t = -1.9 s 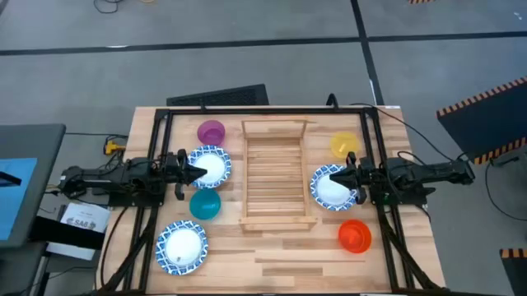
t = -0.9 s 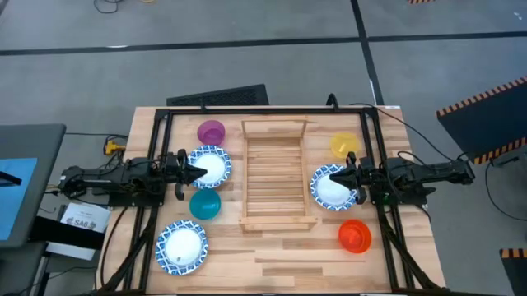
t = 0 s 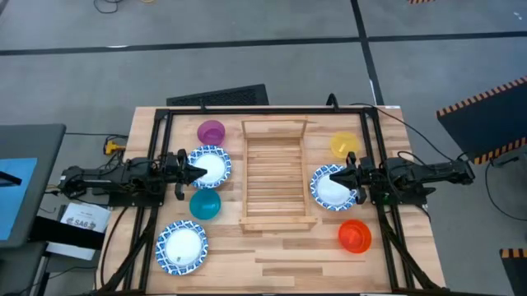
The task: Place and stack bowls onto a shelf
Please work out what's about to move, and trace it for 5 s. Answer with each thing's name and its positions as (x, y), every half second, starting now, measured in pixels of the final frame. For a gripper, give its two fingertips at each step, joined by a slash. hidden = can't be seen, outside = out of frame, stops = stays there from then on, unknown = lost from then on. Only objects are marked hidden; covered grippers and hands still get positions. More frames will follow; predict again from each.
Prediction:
yellow bowl: (344, 145) (344, 145) (344, 145) (344, 145) (344, 145) (343, 145) (342, 142) (332, 140) (309, 144) (286, 149) (275, 150)
robot's right gripper: (330, 179)/(330, 177) (355, 159)/(354, 157) (328, 154)/(328, 152) (319, 140)/(331, 139) (345, 155)/(358, 160) (350, 151)/(360, 159) (358, 151)/(358, 151) (344, 141)/(344, 141) (296, 163)/(296, 163) (286, 152)/(286, 152) (288, 151)/(289, 151)

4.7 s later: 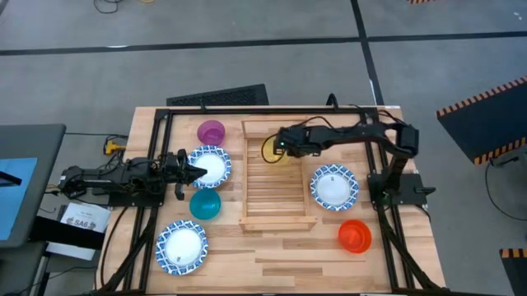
robot's left gripper: (207, 172)/(207, 172) (207, 172)/(207, 172) (207, 172)/(207, 172) (207, 172)/(207, 172) (207, 172)/(207, 172) (207, 171)/(207, 171) (194, 141)/(194, 141) (190, 149)/(195, 150) (181, 162)/(190, 162) (185, 162)/(194, 162) (189, 167)/(190, 167)
robot's right gripper: (290, 151)/(291, 151) (286, 151)/(288, 151) (288, 149)/(297, 149) (317, 164)/(326, 157) (314, 168)/(320, 161) (309, 165)/(314, 156) (308, 163)/(312, 154) (308, 157)/(313, 149) stops

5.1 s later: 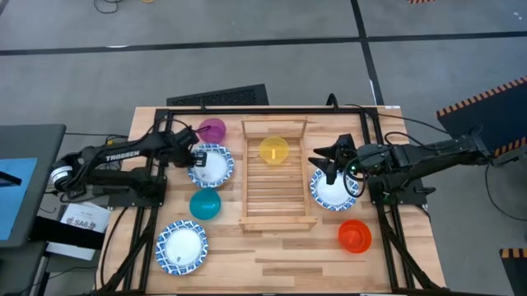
blue-patterned white paper bowl: (210, 165) (215, 159) (232, 167) (254, 180) (275, 192) stops
robot's left gripper: (190, 167)/(190, 167) (192, 155)/(192, 155) (235, 161)/(235, 161) (259, 183)/(259, 183) (261, 184)/(262, 185) (258, 179)/(264, 181) (242, 157)/(247, 162) (219, 151)/(220, 158) (214, 151)/(215, 159) (210, 139)/(215, 145) (214, 140)/(217, 146)

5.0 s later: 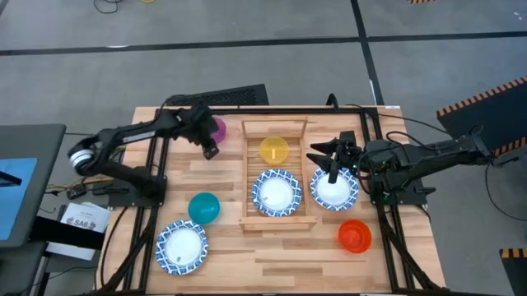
purple bowl: (212, 131) (214, 124) (214, 122) (214, 122) (206, 128) (207, 132) (228, 170) (263, 154) (272, 151) stops
robot's left gripper: (213, 140)/(217, 146) (215, 139)/(219, 145) (215, 126)/(219, 131) (215, 128)/(218, 134) (213, 137)/(213, 138) (214, 143)/(214, 143) (232, 180)/(232, 180) (266, 163)/(266, 163) (272, 161)/(272, 161) stops
robot's right gripper: (307, 154)/(310, 146) (307, 154)/(310, 146) (307, 154)/(310, 146) (307, 154)/(310, 146) (307, 154)/(310, 146) (307, 154)/(310, 146) (307, 154)/(310, 145) (318, 145)/(318, 136) (323, 147)/(323, 137) stops

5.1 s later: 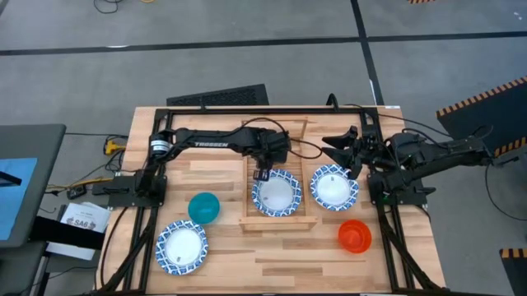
robot's left gripper: (271, 156)/(270, 162) (280, 156)/(281, 162) (283, 153)/(283, 153) (282, 152)/(282, 152) (281, 154)/(281, 154) (277, 154)/(277, 154) (277, 148)/(277, 148) (263, 148)/(263, 148) (230, 153)/(230, 153) (226, 154)/(226, 154) (226, 153)/(226, 153)
robot's right gripper: (322, 148)/(322, 139) (322, 149)/(322, 140) (323, 148)/(323, 139) (323, 147)/(323, 137) (323, 146)/(323, 137) (323, 147)/(323, 137) (323, 146)/(323, 137) (322, 147)/(323, 137) (320, 152)/(321, 142) (311, 157)/(313, 147) (339, 168)/(350, 162)

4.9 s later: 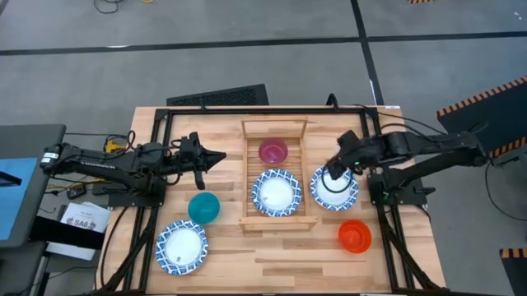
blue-patterned white paper bowl: (334, 187) (334, 187) (334, 187) (335, 187) (339, 182) (319, 169) (295, 180) (276, 193) stops
robot's right gripper: (328, 162)/(338, 156) (346, 174)/(356, 170) (343, 175)/(352, 169) (342, 176)/(349, 171) (350, 169)/(351, 169) (339, 156)/(339, 156) (295, 166)/(295, 165) (291, 183)/(291, 183) (288, 183)/(291, 181) (297, 180)/(305, 174) (308, 191)/(315, 184)

